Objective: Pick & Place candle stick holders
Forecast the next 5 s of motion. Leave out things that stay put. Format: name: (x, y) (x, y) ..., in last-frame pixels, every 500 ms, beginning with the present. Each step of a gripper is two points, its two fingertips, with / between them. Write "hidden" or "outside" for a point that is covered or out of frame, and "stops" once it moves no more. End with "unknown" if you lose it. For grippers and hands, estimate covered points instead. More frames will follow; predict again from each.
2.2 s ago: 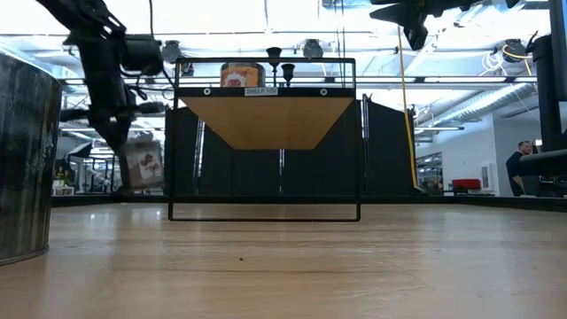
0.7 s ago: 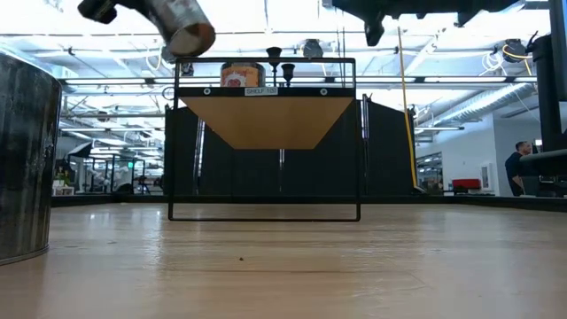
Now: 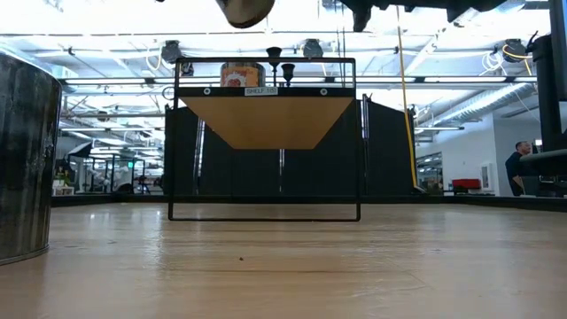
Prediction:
glass candle jar with pale label: (241, 0) (270, 0) (274, 0) (280, 2) (287, 5) (290, 6) (292, 7) (292, 7) (295, 6) (301, 4) (307, 3)
robot's left gripper: outside outside outside outside (263, 6)/(263, 6) (267, 4)/(267, 4) (268, 3)/(268, 3) (270, 4)/(270, 4) (271, 2)/(271, 2) outside outside
robot's right gripper: outside outside outside outside outside/(283, 11) outside/(282, 10) outside/(279, 2) outside/(281, 8) outside/(273, 6) outside/(274, 10) outside/(275, 11)

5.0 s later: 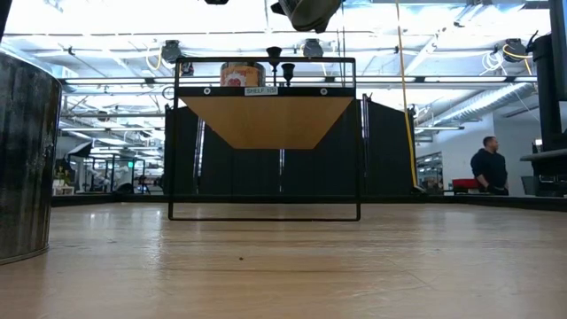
glass candle jar with pale label: (307, 3) (307, 3) (311, 7) (312, 11) (311, 11) (311, 11) (310, 11) (309, 11) (309, 17) (309, 32) (309, 47)
robot's left gripper: outside outside (274, 3)/outside outside outside outside outside outside outside (224, 14)/(227, 8) (203, 6)/(207, 1)
robot's right gripper: outside/(275, 11) outside/(275, 11) outside/(283, 21) outside/(283, 24) outside/(283, 23) outside/(283, 25) outside/(283, 25) outside/(283, 27) outside/(280, 21) outside/(284, 30) (279, 34)/(285, 62)

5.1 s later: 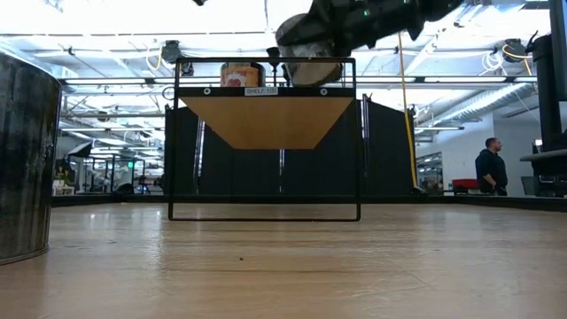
glass candle jar with pale label: (309, 50) (313, 61) (310, 67) (305, 74) (302, 78) (302, 78) (303, 78) (303, 78) (303, 78) (301, 78) (298, 78)
robot's left gripper: (202, 6)/(206, 1) (191, 23)/(195, 17) (191, 25)/(195, 18) (191, 26)/(195, 18) (191, 26)/(195, 18) (191, 25)/(196, 18) (193, 22)/(198, 15) stops
robot's right gripper: (280, 42)/(286, 68) (284, 64)/(295, 85) (279, 69)/(292, 89) (277, 73)/(291, 93) (277, 72)/(291, 93) (276, 66)/(290, 89) (275, 49)/(287, 73) (313, 40)/(320, 58) (339, 75)/(340, 79) (329, 84)/(329, 84) (324, 82)/(324, 82)

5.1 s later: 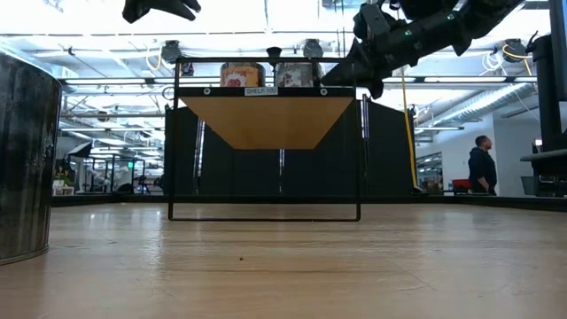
glass candle jar with orange label: (0, 156) (0, 156) (0, 156) (0, 156) (0, 156) (0, 156) (0, 156) (0, 157) (30, 146) (110, 29) (189, 0)
robot's left gripper: (196, 19)/(200, 11) (196, 14)/(199, 5) outside outside (42, 30)/(43, 9) (17, 80)/(17, 40) (8, 126)/(1, 101) (25, 146)/(19, 133) (60, 140)/(60, 140) (72, 46)/(72, 46) outside
robot's right gripper: (322, 82)/(322, 82) (335, 67)/(335, 67) (367, 56)/(367, 56) (378, 61)/(378, 62) (388, 58)/(389, 65) (393, 55)/(394, 65) stops

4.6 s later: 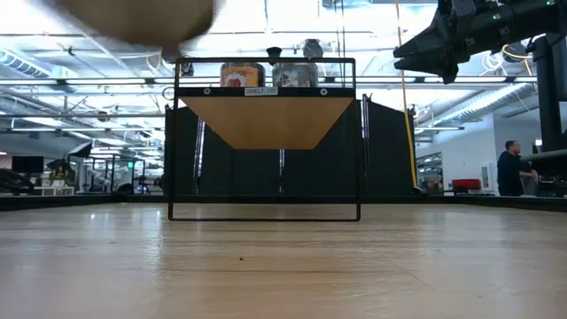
glass candle jar with orange label: (128, 0) (204, 0) (263, 6) (259, 36) (260, 53) (260, 59) (258, 64) (263, 65) stops
robot's left gripper: outside outside (229, 1)/(229, 1) (234, 38)/(234, 38) (239, 60)/(239, 60) (240, 62)/(240, 62) (243, 62)/(244, 61) (246, 59)/(248, 58) (243, 22)/(244, 20) outside outside
robot's right gripper: (393, 55)/(394, 66) (393, 56)/(395, 67) (394, 57)/(395, 67) (394, 58)/(395, 68) (394, 58)/(395, 68) (394, 58)/(395, 68) (394, 58)/(395, 68) (394, 58)/(395, 68) (394, 58)/(395, 68) (399, 76)/(401, 84) (399, 76)/(401, 85)

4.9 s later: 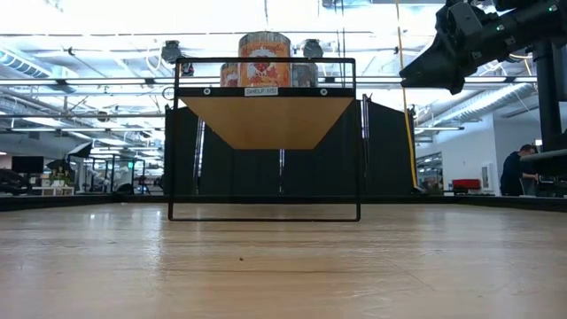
robot's left gripper: outside outside (126, 13)/(125, 11) (122, 46)/(121, 44) (126, 75)/(126, 75) (130, 81)/(130, 80) (129, 94)/(128, 93) (130, 99)/(130, 99) stops
robot's right gripper: (399, 76)/(401, 85) (399, 75)/(400, 83) (402, 46)/(398, 58) (420, 30)/(414, 45) (421, 63)/(415, 77) (433, 60)/(426, 75) (436, 56)/(428, 71) (436, 60)/(429, 75) stops

